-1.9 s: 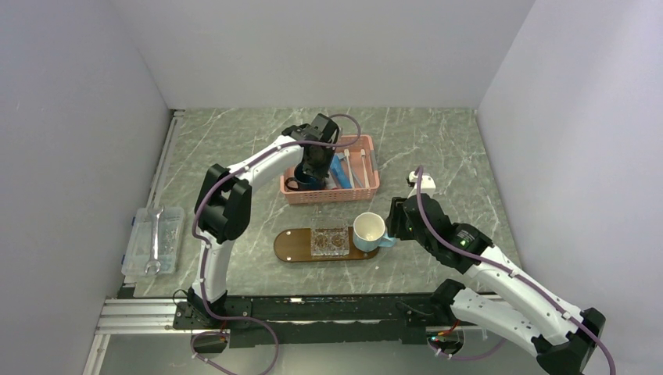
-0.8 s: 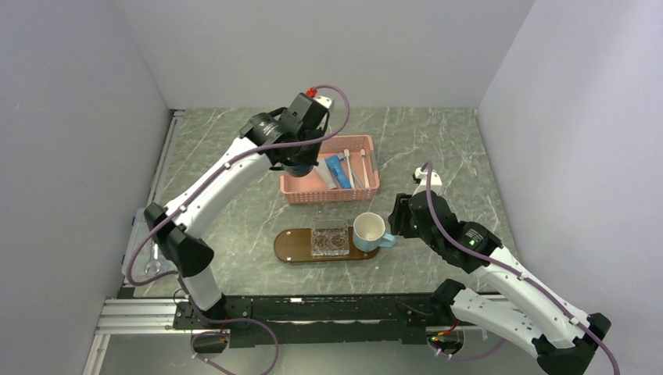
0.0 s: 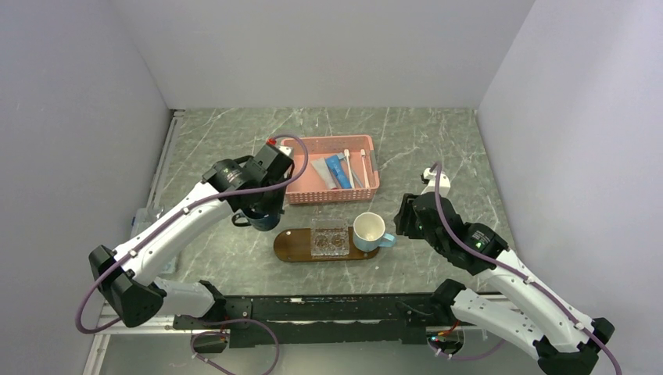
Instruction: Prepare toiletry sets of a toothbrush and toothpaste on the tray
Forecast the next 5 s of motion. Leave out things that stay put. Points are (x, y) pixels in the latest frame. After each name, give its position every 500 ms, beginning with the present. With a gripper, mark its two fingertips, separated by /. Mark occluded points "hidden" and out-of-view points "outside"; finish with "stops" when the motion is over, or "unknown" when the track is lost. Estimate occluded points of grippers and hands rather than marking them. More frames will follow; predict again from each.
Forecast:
dark blue mug: (262, 215) (269, 232) (282, 237) (287, 239) stops
robot's left gripper: (277, 210)/(277, 210) (284, 227)/(284, 227) (295, 232)/(296, 232) (301, 235)/(301, 235) (301, 237)/(301, 237) (302, 238)/(302, 239) (301, 238)/(303, 239) (300, 238)/(304, 239) (299, 235)/(307, 237) (298, 224)/(308, 226) (280, 206)/(297, 211)
robot's right gripper: (396, 218)/(411, 219) (396, 220)/(411, 221) (397, 221)/(411, 222) (397, 222)/(411, 222) (397, 222)/(411, 223) (397, 222)/(412, 223) (397, 223)/(412, 224) (397, 223)/(412, 224) (397, 223)/(412, 224) (395, 219)/(410, 220) (383, 198)/(398, 198)

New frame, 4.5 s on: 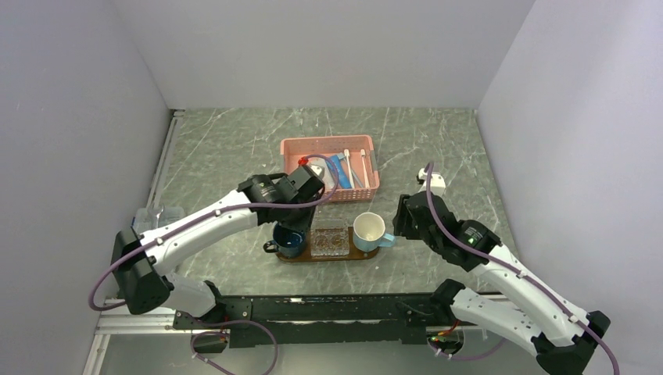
blue toothpaste tube: (339, 172) (339, 172) (339, 172) (339, 172) (339, 172) (339, 172) (339, 172) (340, 172) (340, 165) (341, 153) (330, 159)
robot's left gripper: (299, 225)/(308, 228) (282, 206)/(298, 212) (256, 199)/(281, 209) (239, 202)/(271, 216) (243, 205)/(274, 220) (239, 203)/(271, 215) (239, 203)/(270, 215) (238, 203)/(270, 215) (238, 203)/(269, 214) (239, 203)/(270, 215) (261, 203)/(287, 217)
robot's right gripper: (395, 220)/(410, 221) (384, 199)/(399, 199) (357, 175)/(375, 173) (335, 159)/(352, 156) (330, 167)/(344, 164) (328, 172)/(342, 169) (329, 170)/(343, 167) (335, 174)/(346, 172) (337, 172)/(344, 171) (338, 148)/(345, 147) (318, 158)/(326, 157)

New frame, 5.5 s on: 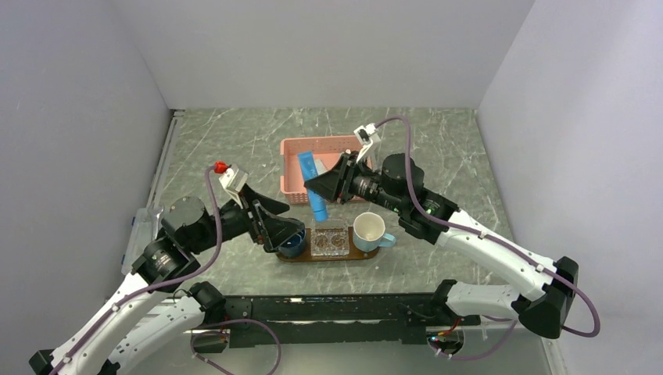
blue toothpaste tube: (313, 185) (301, 198) (296, 200) (298, 201) (296, 208) (293, 224) (296, 237) (298, 241) hidden hidden hidden
robot's left gripper: (288, 206)/(304, 223) (302, 209)/(308, 227) (307, 212)/(308, 226) (308, 217)/(309, 223) (301, 220)/(306, 226) (287, 240)/(293, 246) (287, 255)/(293, 263) stops
robot's right gripper: (306, 182)/(311, 180) (292, 195)/(295, 193) (289, 196)/(290, 194) (289, 198)/(292, 194) (301, 195)/(311, 189) (306, 194)/(322, 186) (307, 209)/(324, 201) (305, 221)/(319, 215) (308, 232)/(317, 229) (307, 236)/(312, 235) (307, 236)/(309, 236)

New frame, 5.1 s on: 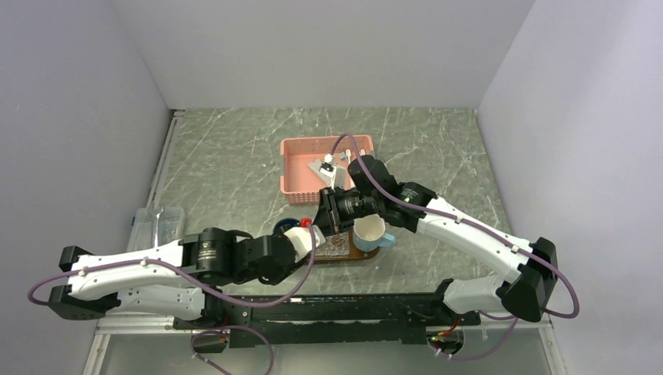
blue toothpaste tube: hidden (313, 234) (330, 211) (333, 205) (328, 206) (327, 209) (325, 214) (323, 218) (322, 221) stops
robot's left gripper: (285, 250)/(293, 265) (284, 239)/(302, 270) (279, 231)/(301, 260) (254, 210)/(283, 227) (229, 200)/(260, 205) stops
robot's right gripper: (307, 236)/(309, 236) (320, 227)/(322, 226) (336, 206)/(337, 205) (336, 202)/(338, 200) (329, 205)/(330, 203) (326, 209)/(328, 207) (323, 213)/(325, 211) (321, 215)/(323, 213) (320, 218)/(322, 216) stops

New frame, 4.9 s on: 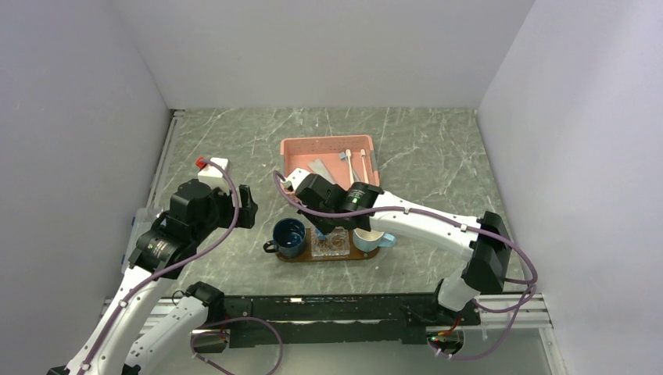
robot's right gripper: (319, 222)/(321, 221) (320, 224)/(322, 222) (320, 223)/(322, 221) (315, 225)/(325, 217) (312, 197)/(326, 187) (318, 162)/(334, 156) (316, 172)/(331, 166) (316, 179)/(334, 172) (319, 182)/(338, 174) (322, 186)/(333, 180) (325, 184)/(331, 181)

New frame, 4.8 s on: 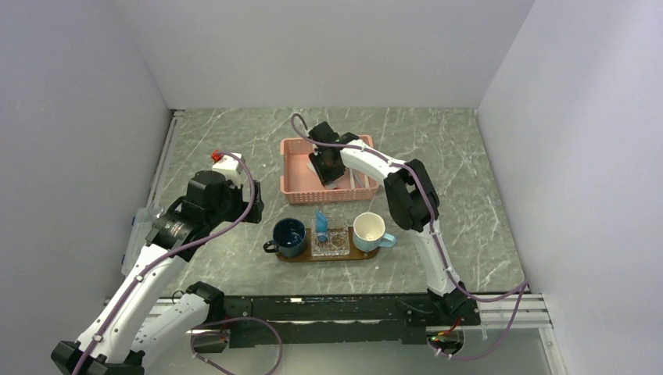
white toothpaste tube with red cap: (323, 175) (324, 160) (327, 145) (324, 159) (309, 184) (295, 187) (285, 187) (285, 190) (286, 194) (291, 203) (293, 220)
robot's left gripper: (230, 200)/(262, 205) (231, 200)/(262, 205) (235, 201)/(266, 207) (267, 200)/(288, 213) (290, 210)/(297, 225) (291, 208)/(290, 226) (290, 208)/(287, 223) (288, 213)/(287, 217) (290, 217)/(290, 219) (288, 226)/(290, 230) (280, 244)/(282, 248)
robot's right gripper: (324, 184)/(330, 181) (324, 171)/(329, 169) (326, 149)/(332, 148) (326, 157)/(330, 155) (304, 192)/(307, 189) (289, 194)/(291, 191) (278, 194)/(281, 191) (275, 193)/(276, 190) (278, 197)/(285, 188) (301, 201)/(316, 189) (308, 198)/(330, 187)

